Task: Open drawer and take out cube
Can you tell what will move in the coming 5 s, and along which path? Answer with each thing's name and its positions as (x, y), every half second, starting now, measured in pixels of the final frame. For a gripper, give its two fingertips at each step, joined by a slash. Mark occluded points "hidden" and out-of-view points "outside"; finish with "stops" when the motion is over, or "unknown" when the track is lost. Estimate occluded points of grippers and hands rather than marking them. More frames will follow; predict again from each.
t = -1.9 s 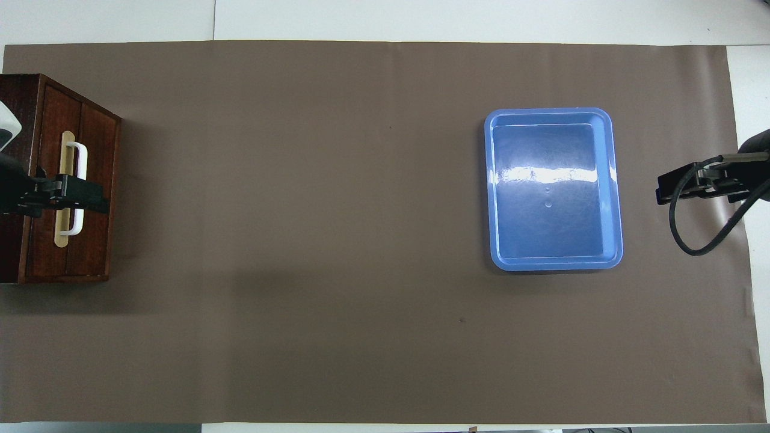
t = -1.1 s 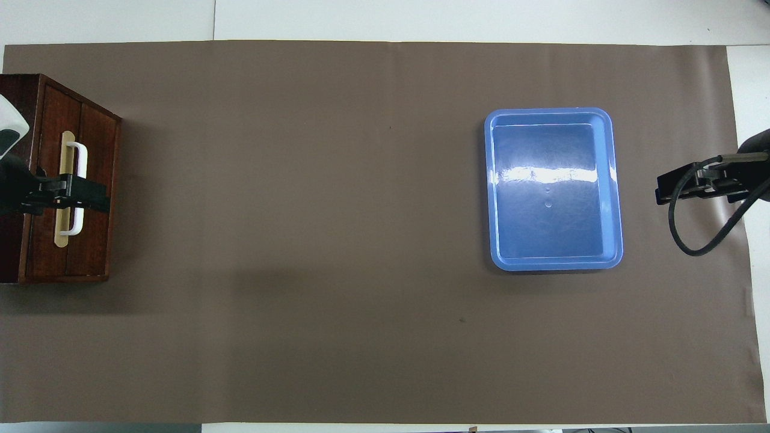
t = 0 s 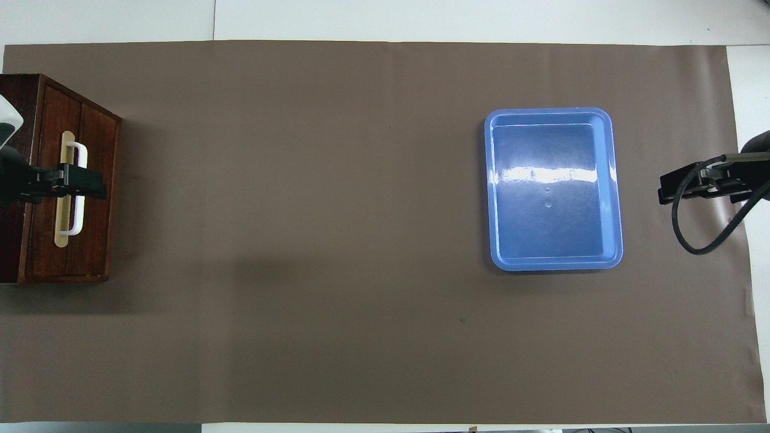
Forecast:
wooden drawer with white handle: (58, 183) (58, 183) (58, 183) (58, 183) (58, 183) (58, 183) (58, 183) (61, 182) (68, 181) (80, 180) (91, 180)
robot's left gripper: (99, 190)/(38, 194) (101, 180)/(39, 180) (113, 176)/(52, 172) (127, 169)/(68, 165) (119, 173)/(61, 170) (127, 179)/(72, 176) (133, 178)/(78, 176) (139, 174)/(85, 173) (158, 173)/(105, 171) (188, 175)/(137, 170) (209, 178)/(158, 172)

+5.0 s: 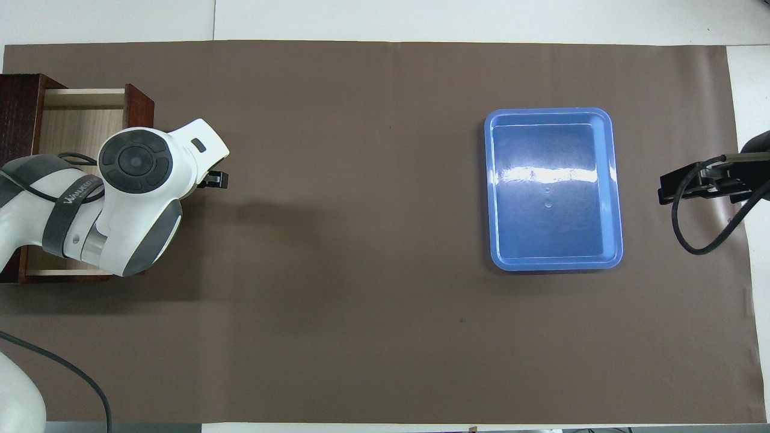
robot's left gripper: (209, 178)/(158, 172) (223, 178)/(173, 174) (234, 180)/(184, 176) (233, 178)/(182, 175) (219, 156)/(163, 159) (110, 124)/(57, 153) (84, 137)/(60, 187) (97, 164)/(87, 214) (82, 170)/(80, 219) (78, 170)/(80, 219) (84, 173)/(88, 222)
robot's right gripper: (732, 195)/(665, 196) (732, 195)/(665, 196) (732, 195)/(665, 196) (742, 195)/(675, 195) (744, 196)/(677, 195) (747, 196)/(679, 195) (746, 191)/(679, 195) (723, 195)/(660, 176) (681, 192)/(632, 152) (590, 168)/(560, 118) (489, 150)/(480, 95)

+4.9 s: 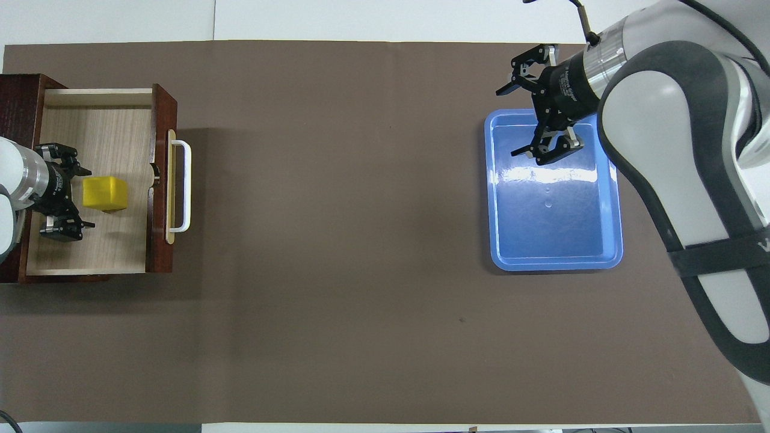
yellow cube: (105, 194) (105, 193) (105, 191) (103, 185) (139, 157) (217, 158) (258, 159) (308, 167) (319, 162) (331, 159) (341, 162)
robot's left gripper: (83, 173)/(87, 222) (87, 184)/(90, 212) (85, 177)/(87, 206) (76, 160)/(75, 191) (111, 134)/(110, 167) (207, 140)/(201, 173) (240, 142)/(242, 176) (288, 154)/(292, 185) (298, 148)/(302, 179) (311, 146)/(315, 178) (320, 148)/(324, 179)
robot's right gripper: (498, 149)/(487, 94) (430, 181)/(419, 134) (410, 167)/(402, 118) (412, 150)/(406, 101) (403, 151)/(396, 101) (404, 168)/(395, 121) (403, 173)/(393, 127) (395, 161)/(388, 113) (392, 162)/(383, 114) (375, 175)/(367, 128) (373, 179)/(367, 133)

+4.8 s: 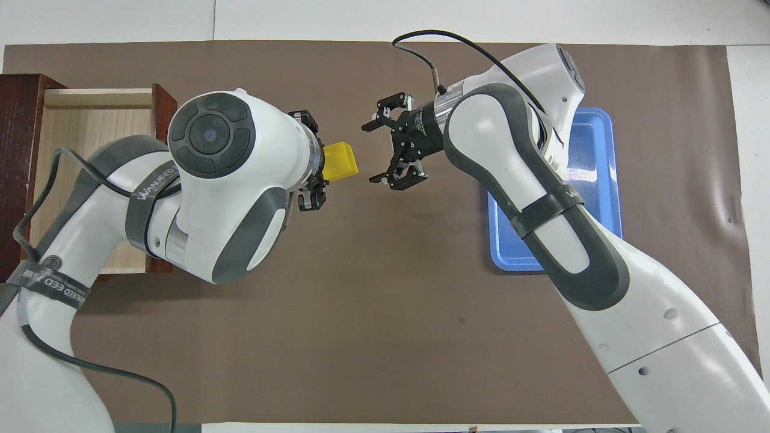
yellow cube: (338, 161) (346, 163) (353, 165) stops
robot's left gripper: (317, 148)/(321, 179) (322, 150)/(325, 180) (337, 150)/(339, 179) (336, 150)/(338, 179) (336, 150)/(338, 179) (336, 150)/(338, 179) (335, 150)/(338, 179) (336, 153)/(338, 182) (337, 155)/(339, 184) (331, 146)/(334, 186) (302, 133)/(308, 183)
robot's right gripper: (373, 177)/(366, 130) (372, 182)/(367, 136) (371, 188)/(360, 142) (367, 194)/(356, 148) (370, 192)/(357, 146) (370, 191)/(357, 144) (368, 191)/(356, 147) (364, 186)/(355, 152) (363, 182)/(356, 154) (363, 184)/(355, 156) (372, 179)/(365, 151)

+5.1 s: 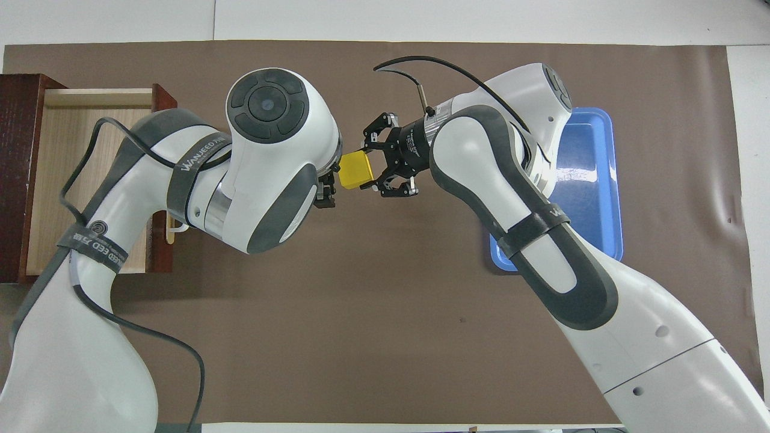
wooden drawer with white handle: (103, 180) (103, 180) (103, 180) (103, 180) (101, 180) (97, 179) (85, 179) (68, 179) (59, 180) stops
yellow cube: (355, 170) (440, 145) (519, 150) (563, 196) (573, 219) stops
robot's left gripper: (289, 131)/(296, 180) (206, 133)/(214, 179) (186, 153)/(189, 198) (168, 152)/(169, 197) (167, 151)/(165, 197) (154, 151)/(149, 197) (139, 150)/(132, 196) (86, 149)/(77, 195) (65, 150)/(54, 197) (59, 150)/(48, 198) (55, 145)/(43, 193)
robot's right gripper: (380, 176)/(373, 148) (469, 152)/(464, 124) (549, 178)/(544, 151) (570, 229)/(564, 204) (572, 234)/(567, 210) (573, 235)/(568, 211) (583, 240)/(574, 198) (610, 220)/(589, 174) (667, 214)/(619, 180) (712, 202)/(649, 199) (713, 200)/(650, 202)

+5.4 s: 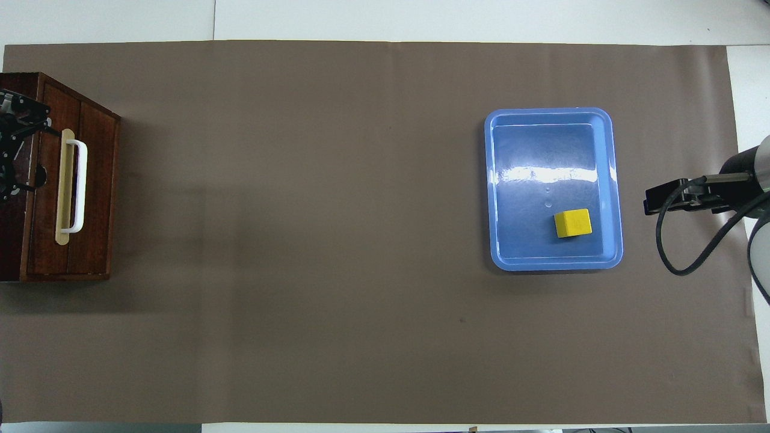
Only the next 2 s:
robot's left gripper: (49, 133)/(26, 184) (71, 159)/(19, 199) (87, 199)/(24, 216) (81, 214)/(14, 221) (96, 215)/(31, 219)

